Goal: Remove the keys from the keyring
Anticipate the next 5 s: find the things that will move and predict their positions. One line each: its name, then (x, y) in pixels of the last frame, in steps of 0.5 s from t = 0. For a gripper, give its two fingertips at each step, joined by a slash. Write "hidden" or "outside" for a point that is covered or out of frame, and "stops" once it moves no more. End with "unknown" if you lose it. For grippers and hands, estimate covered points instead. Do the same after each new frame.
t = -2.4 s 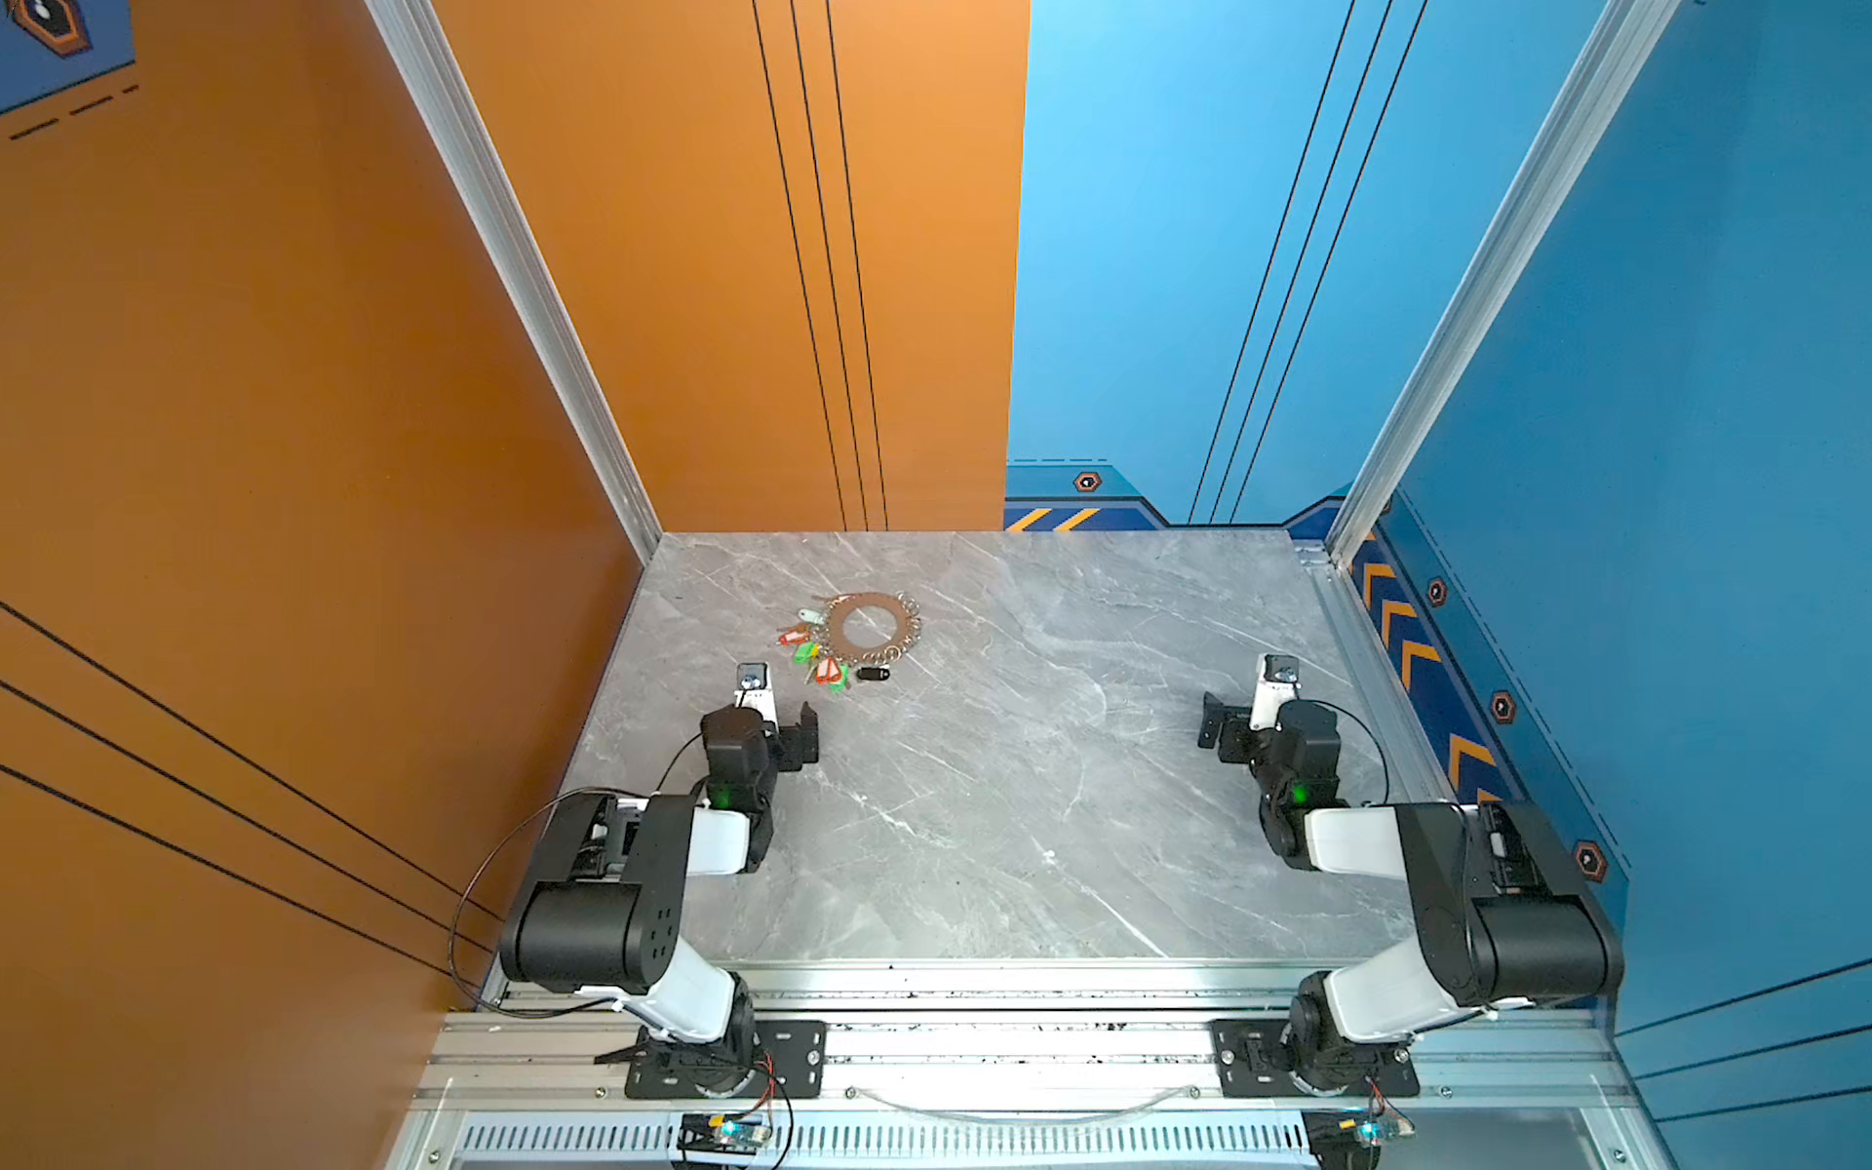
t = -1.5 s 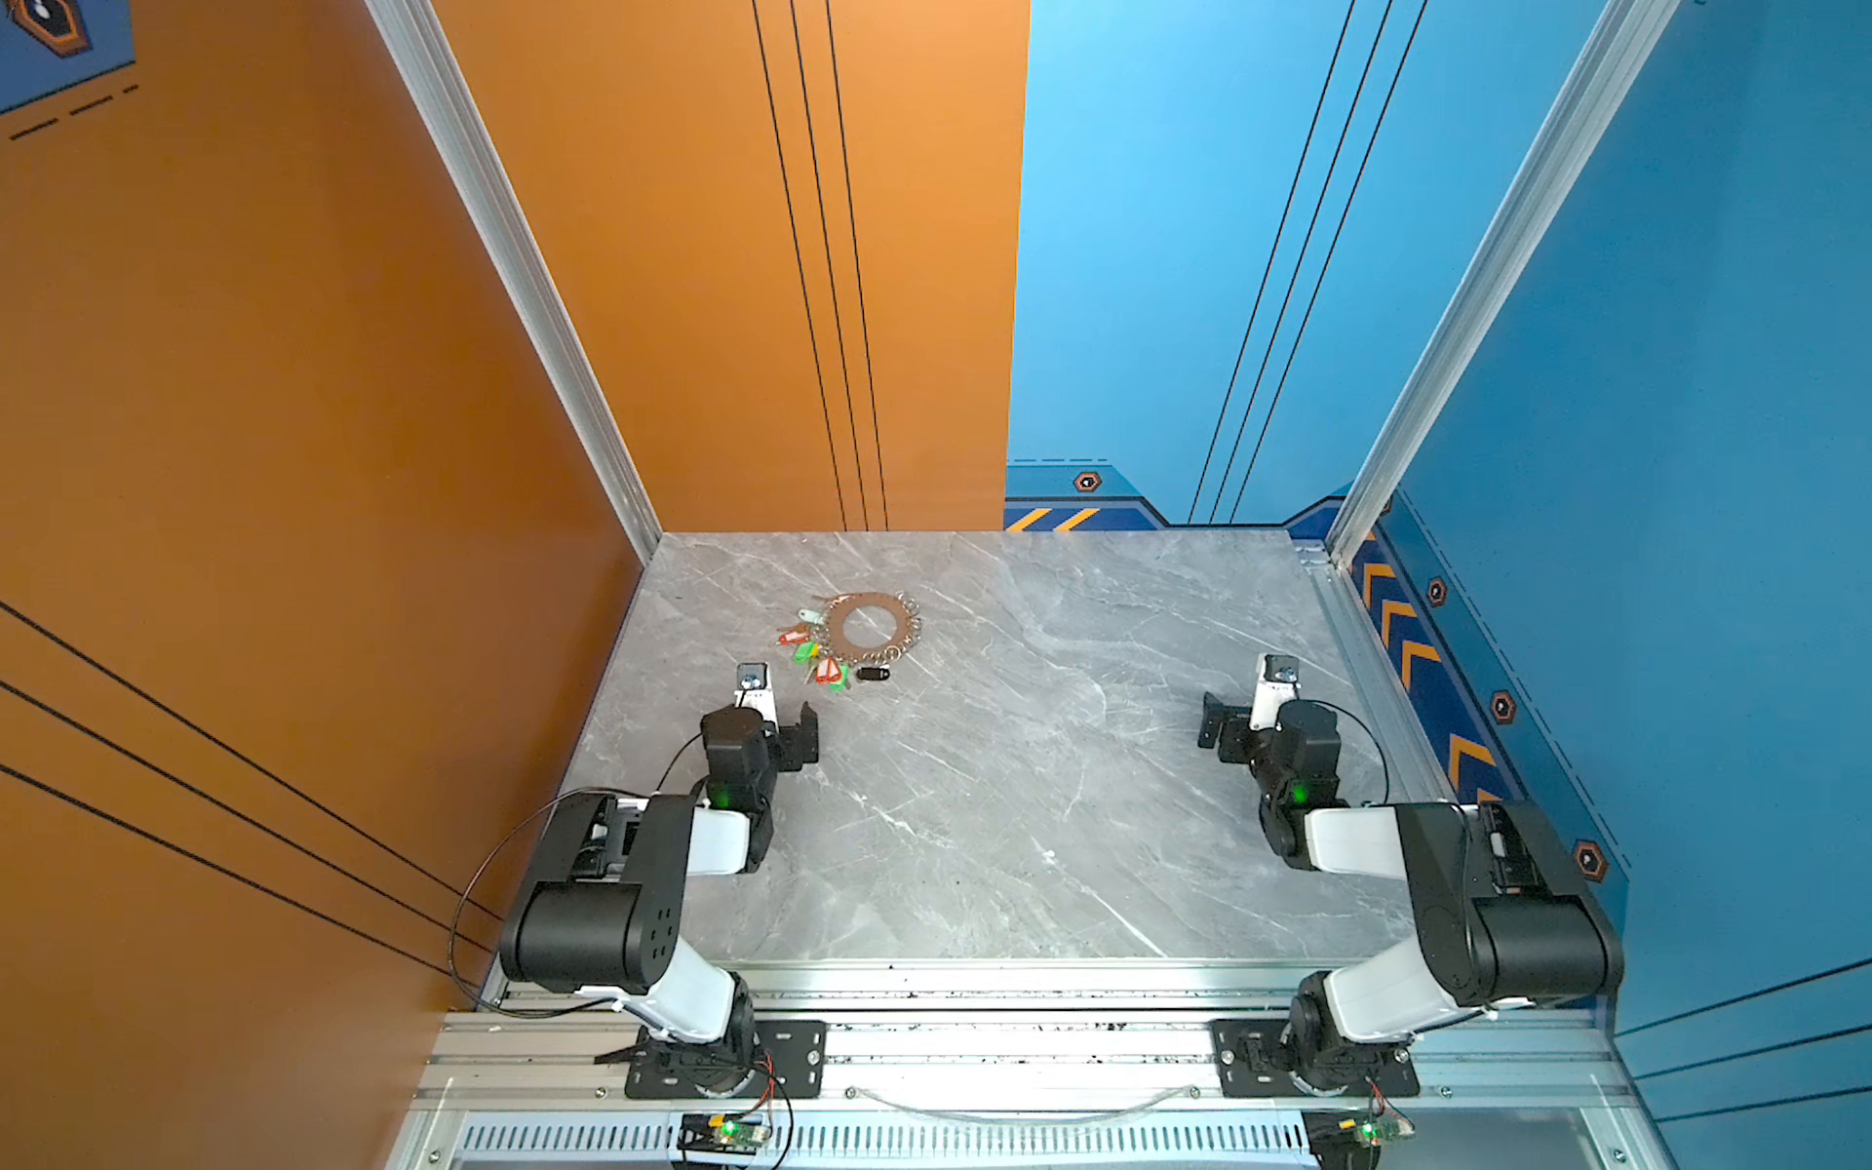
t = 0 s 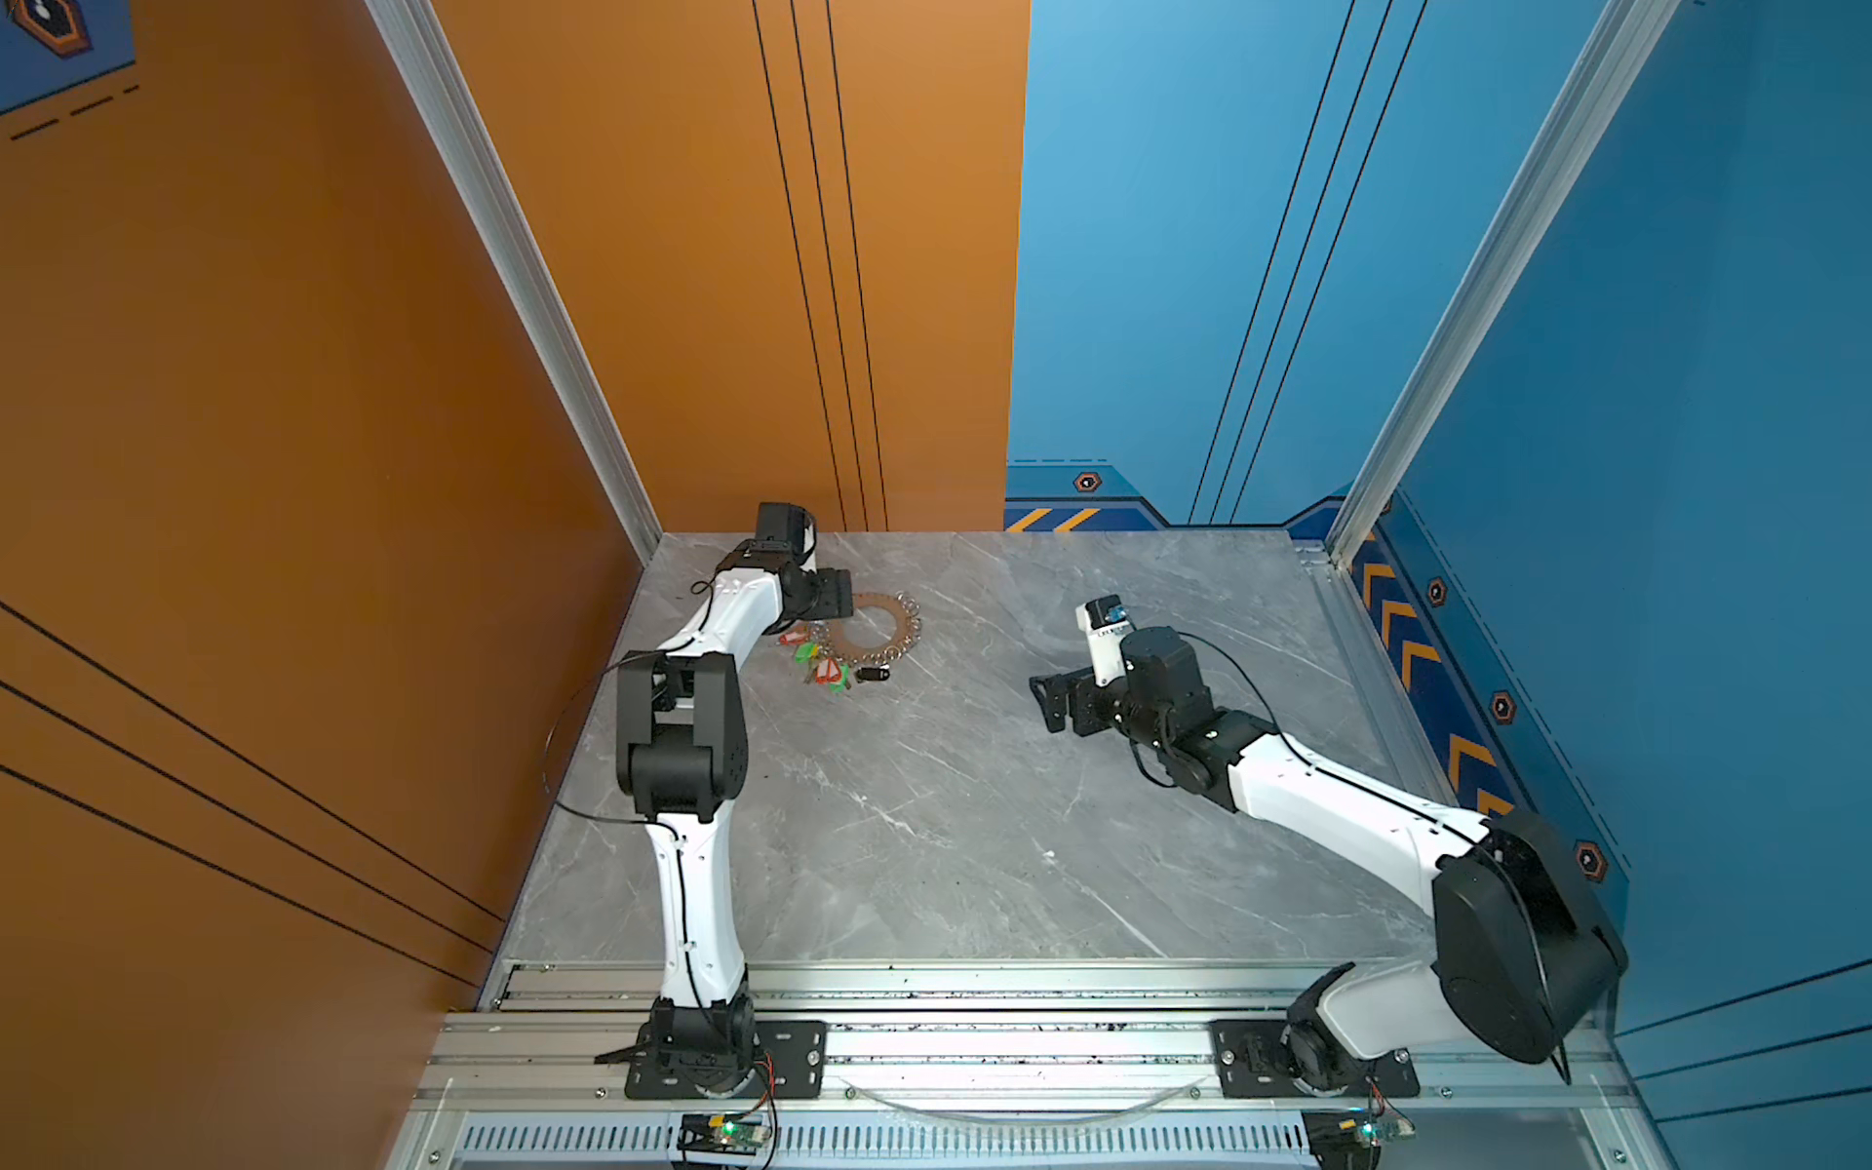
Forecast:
large metal keyring with colored key tags: (860, 635) (862, 637) (864, 639) (866, 641) (883, 704) (903, 742) stops
robot's left gripper: (794, 606)/(847, 599) (805, 621)/(847, 612) (809, 632)/(845, 622) (813, 654)/(847, 646) (837, 721)/(873, 712) (876, 768)/(920, 756) (863, 676)/(906, 674) (860, 696)/(899, 696) (862, 712)/(902, 711) (875, 697)/(914, 693) (892, 698)/(929, 696)
robot's right gripper: (1034, 682)/(1097, 663) (985, 694)/(1046, 673) (987, 695)/(1048, 674) (997, 695)/(1058, 676) (1000, 708)/(1061, 699) (983, 728)/(1035, 726) (970, 753)/(1010, 758) (957, 759)/(989, 767) (943, 757)/(971, 765) stops

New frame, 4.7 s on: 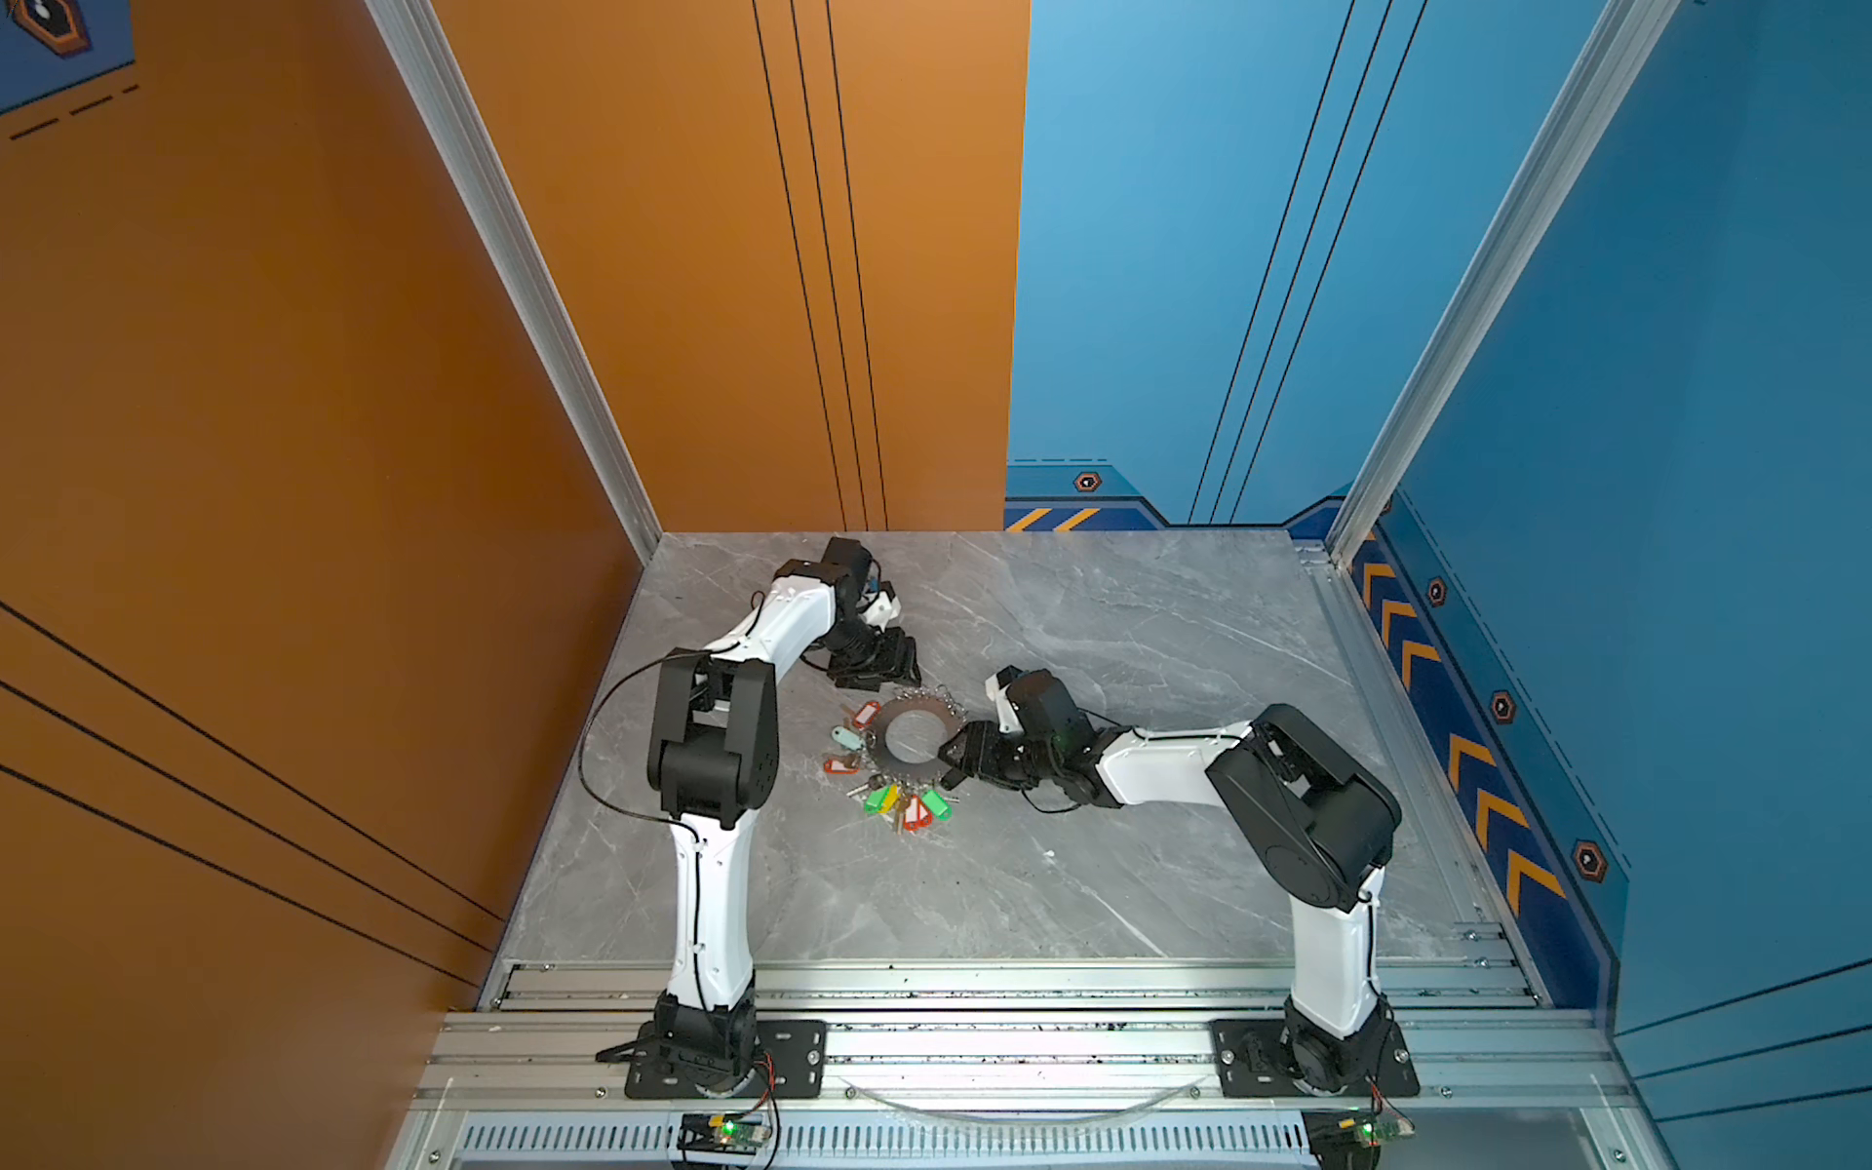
large metal keyring with colored key tags: (907, 749) (908, 752) (911, 752) (913, 751) (915, 746) (921, 740) (935, 734) (934, 685) (939, 572) (936, 520) (934, 468)
robot's left gripper: (882, 687)/(920, 684) (890, 700)/(927, 699) (870, 722)/(910, 724) (877, 727)/(911, 724) (879, 726)/(907, 717) (895, 712)/(914, 703) (923, 725)/(923, 725) (918, 665)/(919, 665) (919, 552)/(919, 552) (913, 484)/(914, 484) (920, 454)/(920, 454)
robot's right gripper: (941, 753)/(967, 762) (939, 752)/(964, 761) (939, 753)/(963, 762) (935, 752)/(958, 763) (940, 750)/(962, 761) (948, 751)/(971, 762) (955, 743)/(978, 754) (975, 688)/(1002, 701) (998, 616)/(1025, 617) (957, 619)/(977, 599) (921, 586)/(940, 557)

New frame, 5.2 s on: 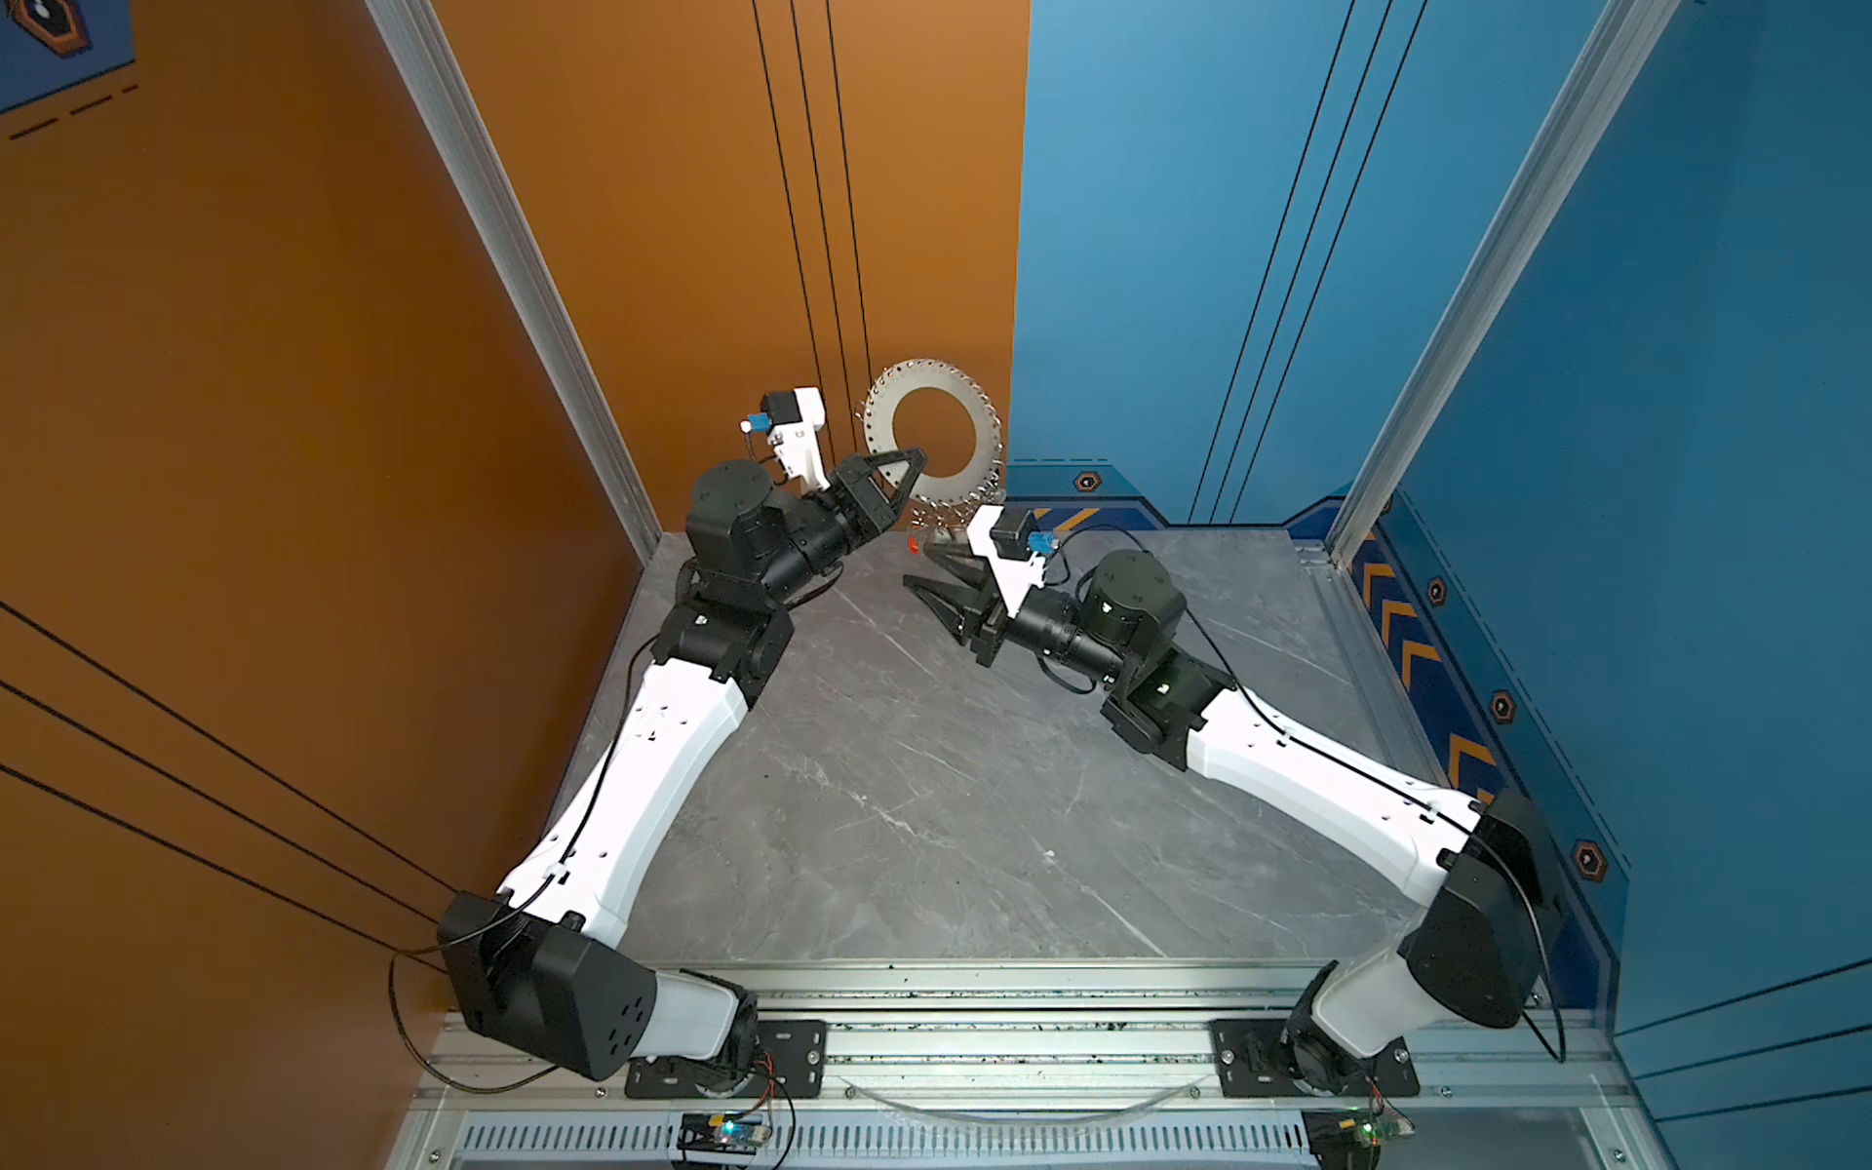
large metal keyring with colored key tags: (933, 448) (935, 448) (934, 448) (928, 450) (924, 477) (924, 544) (913, 576) (948, 603) (952, 614) stops
robot's left gripper: (922, 454)/(922, 454) (926, 457)/(926, 457) (927, 457)/(928, 457) (926, 457)/(926, 457) (903, 476)/(903, 476) (909, 515)/(915, 511) (911, 540)/(923, 530) (921, 560)/(945, 544) (926, 578)/(960, 555) (920, 609)/(960, 604) (916, 590)/(947, 608)
robot's right gripper: (907, 578)/(926, 550) (919, 554)/(937, 530) (912, 551)/(927, 532) (912, 541)/(916, 535) (924, 550)/(926, 547) (942, 570)/(944, 567) (958, 585)/(960, 582) (986, 585)/(987, 582) stops

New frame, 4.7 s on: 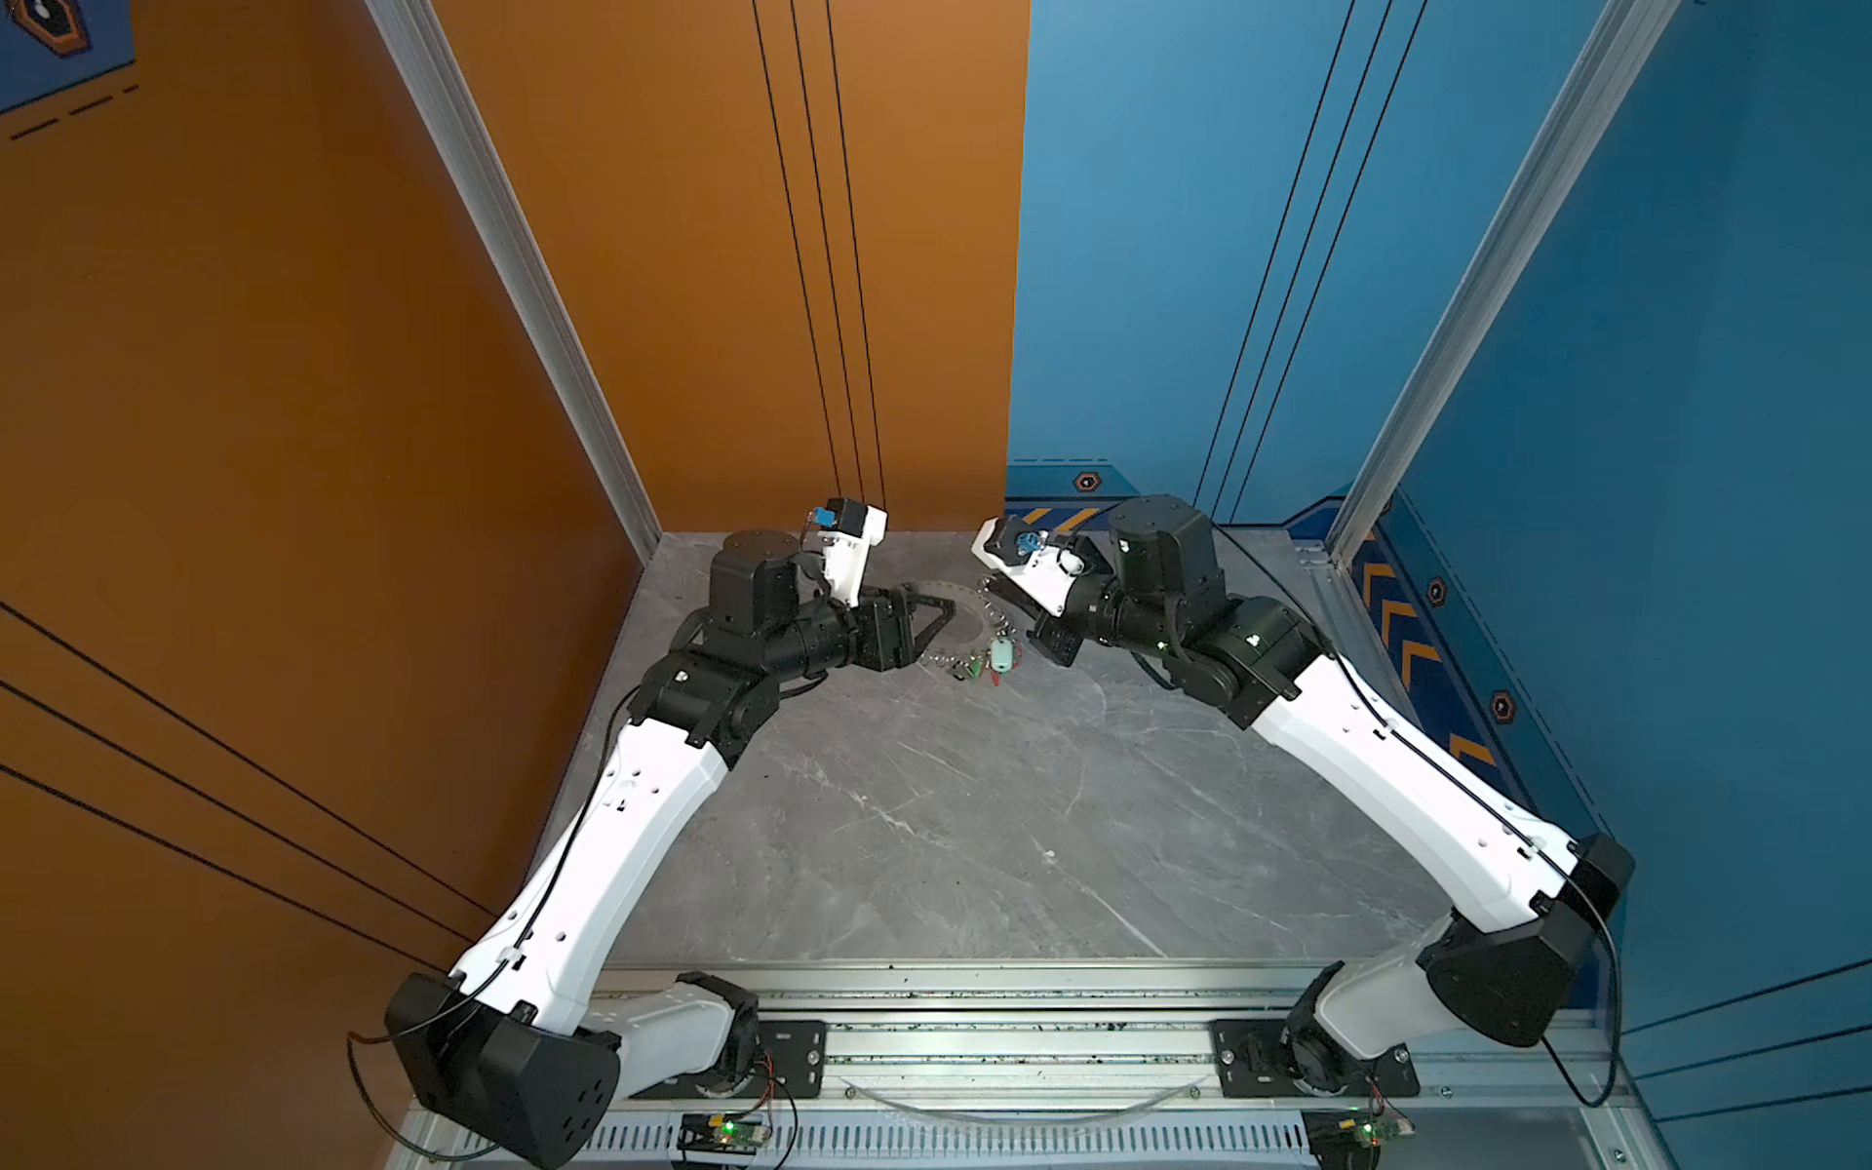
large metal keyring with colored key tags: (959, 626) (947, 628) (952, 658) (955, 663) (994, 654) (992, 676) (975, 677) (989, 675) (997, 667) (994, 661) (974, 661)
robot's left gripper: (915, 602)/(951, 608) (907, 560)/(937, 584) (922, 557)/(945, 587) (951, 599)/(966, 627) (969, 609)/(976, 625) (970, 593)/(976, 606) (971, 603)/(976, 614) (976, 610)/(976, 610) (970, 596)/(970, 597) (967, 588)/(967, 588) (968, 578)/(969, 578)

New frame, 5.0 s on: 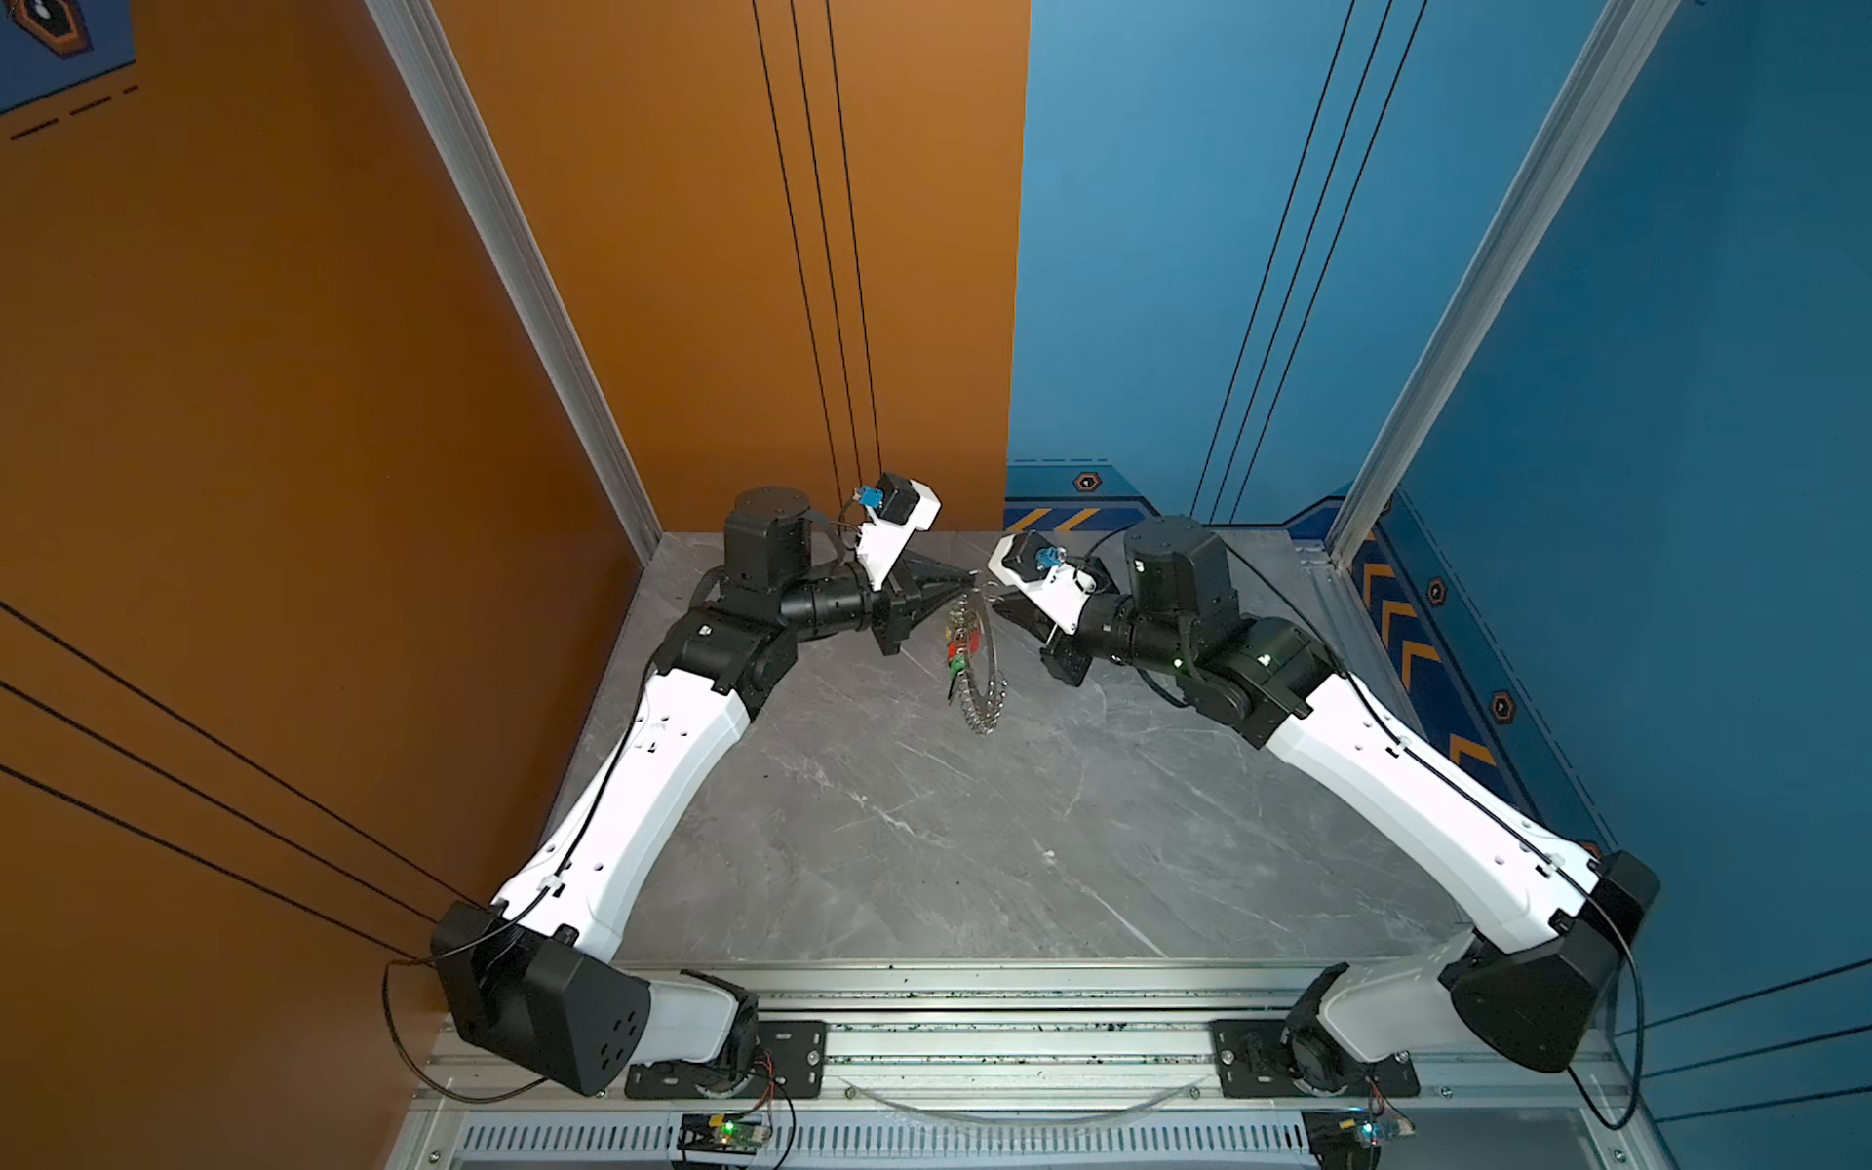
large metal keyring with colored key tags: (974, 661) (971, 669) (971, 682) (989, 708) (987, 717) (979, 717) (1004, 718) (971, 705) (971, 704) (989, 699) (1003, 693)
robot's left gripper: (968, 578)/(969, 578) (973, 596)/(973, 597) (977, 611)/(977, 612) (988, 648)/(988, 648) (996, 655)/(997, 655) (976, 632)/(984, 650) (938, 629)/(963, 667) (940, 674)/(976, 718) (925, 657)/(963, 692) (914, 632)/(957, 668) (949, 667)/(970, 689)
robot's right gripper: (998, 607)/(999, 604) (1000, 608)/(1002, 605) (997, 611)/(998, 607) (999, 633)/(1000, 629) (1003, 645)/(1004, 642) (998, 642)/(998, 638) (1007, 647)/(1008, 644) (997, 641)/(998, 638) (995, 645)/(996, 641) (1006, 657)/(1008, 654) (1007, 668)/(1010, 666)

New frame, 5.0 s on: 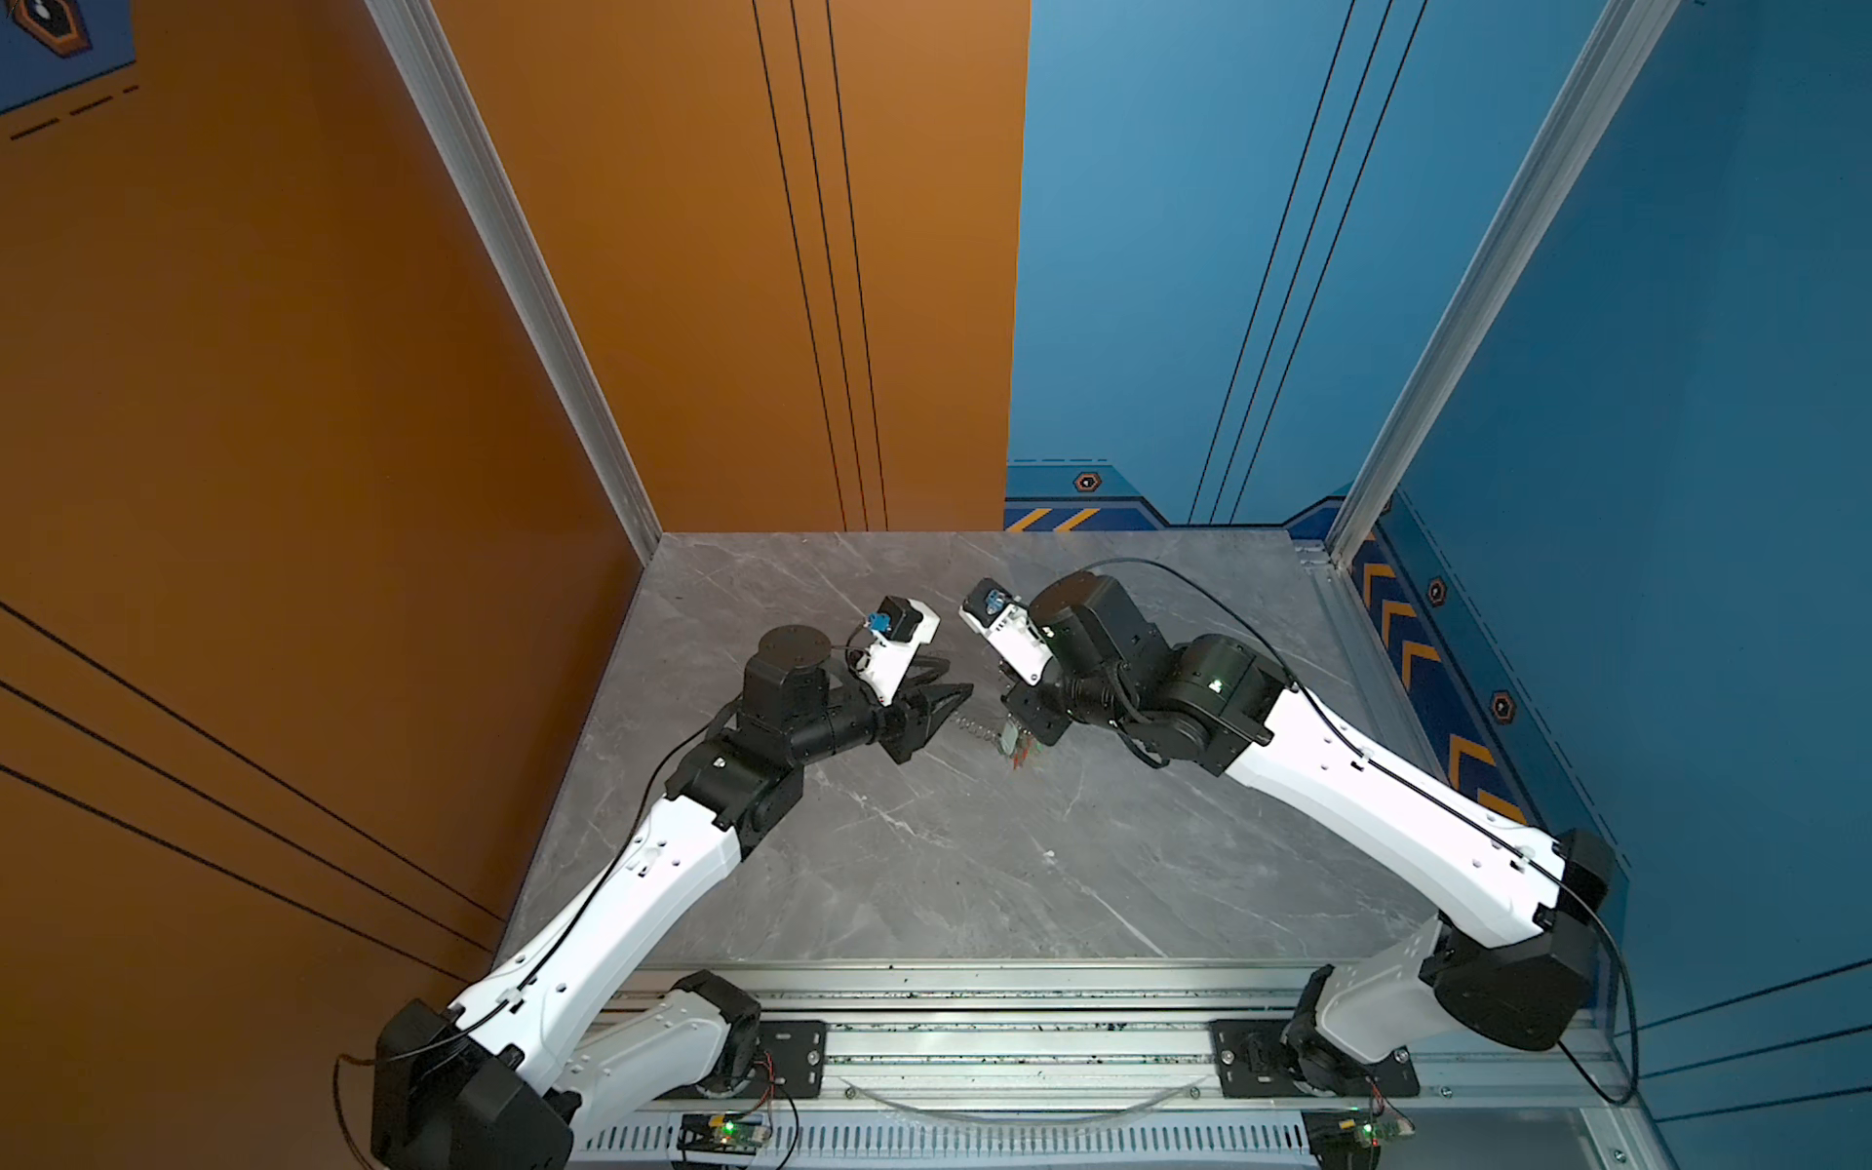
robot's left gripper: (949, 667)/(971, 689) (983, 673)/(999, 691) (991, 659)/(1006, 677) (998, 663)/(1004, 671) (1000, 660)/(1008, 671) (995, 636)/(1011, 656) (1012, 647)/(1012, 647) stops

